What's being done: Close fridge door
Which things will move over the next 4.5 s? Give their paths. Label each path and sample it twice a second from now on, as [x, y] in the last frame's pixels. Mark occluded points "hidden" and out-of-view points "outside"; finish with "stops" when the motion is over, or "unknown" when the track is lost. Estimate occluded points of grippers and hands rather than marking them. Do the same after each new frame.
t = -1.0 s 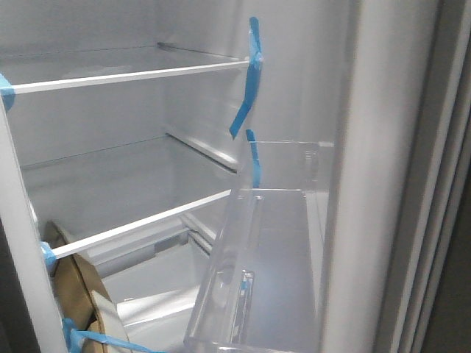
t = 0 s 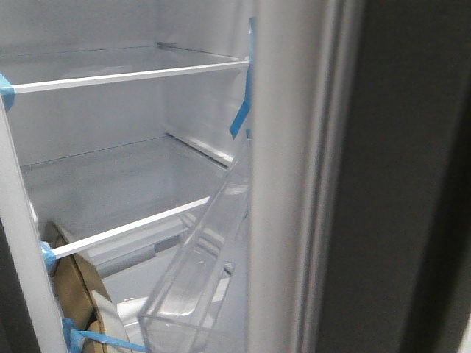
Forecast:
dark gray fridge door: [350, 184] [243, 173] [202, 173] [190, 173] [185, 173] stops

